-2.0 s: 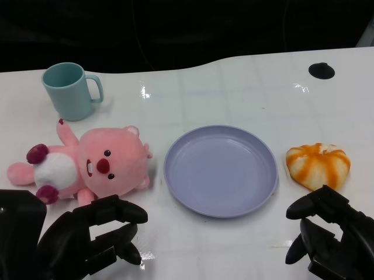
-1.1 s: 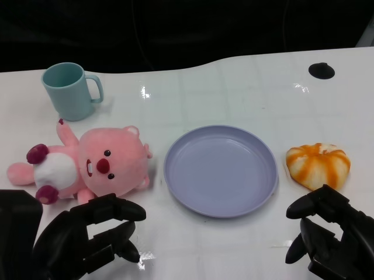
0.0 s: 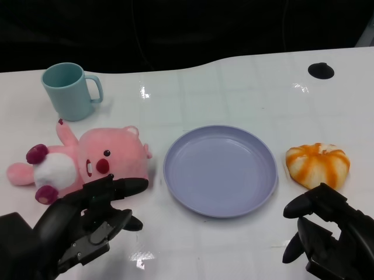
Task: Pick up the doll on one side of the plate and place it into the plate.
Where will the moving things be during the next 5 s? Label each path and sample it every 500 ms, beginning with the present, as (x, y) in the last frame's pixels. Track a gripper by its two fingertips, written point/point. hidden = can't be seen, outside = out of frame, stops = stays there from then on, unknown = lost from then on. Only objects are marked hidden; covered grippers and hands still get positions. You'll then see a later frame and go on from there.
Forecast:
left gripper: (141, 226)/(147, 183) (134, 223)/(143, 174) (113, 211)/(128, 156) (100, 202)/(117, 143) (84, 190)/(96, 120) (77, 191)/(86, 125) (72, 191)/(76, 128) (70, 186)/(73, 128) (68, 186)/(71, 133) (68, 183)/(72, 134) (68, 181)/(73, 135)

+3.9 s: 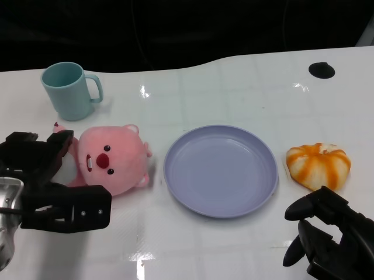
pink plush doll: (85, 163) (85, 161) (84, 158) (83, 157) (81, 158) (82, 160) (84, 150) (94, 133) (129, 113) (178, 112) (217, 123)
left gripper: (68, 187)/(71, 133) (68, 184)/(72, 134) (68, 181)/(73, 135) (68, 178)/(72, 139) (72, 181)/(71, 143) (74, 181)/(69, 143) (77, 171)/(70, 133) (88, 154)/(81, 115) (122, 133)/(117, 92) (167, 129)/(168, 89) (200, 142)/(207, 103)
right gripper: (285, 265)/(285, 217) (284, 265)/(285, 217) (284, 265)/(285, 217) (284, 265)/(285, 217) (284, 264)/(284, 217) (284, 265)/(284, 217) (283, 265)/(283, 217) (283, 265)/(282, 217) (283, 265)/(283, 217) (283, 265)/(282, 218) (280, 267)/(278, 219)

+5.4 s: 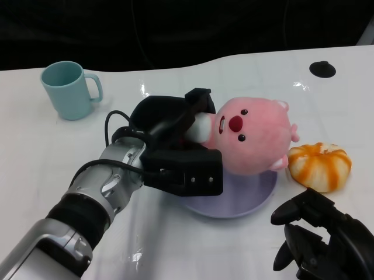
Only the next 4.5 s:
pink plush doll: (226, 132) (224, 139) (221, 146) stops
left gripper: (206, 148)/(213, 112) (202, 149)/(213, 111) (209, 142)/(215, 94) (187, 153)/(198, 100) (166, 163)/(180, 106) (148, 174)/(164, 123) (137, 199)/(154, 158) (130, 234)/(147, 193) (128, 248)/(145, 201) (128, 262)/(144, 212)
right gripper: (275, 269)/(272, 221) (273, 269)/(269, 221) (273, 269)/(269, 221) (274, 268)/(271, 220) (276, 266)/(273, 219) (279, 264)/(276, 217) (280, 263)/(276, 216) (277, 265)/(273, 217) (277, 265)/(275, 217) (279, 269)/(278, 221)

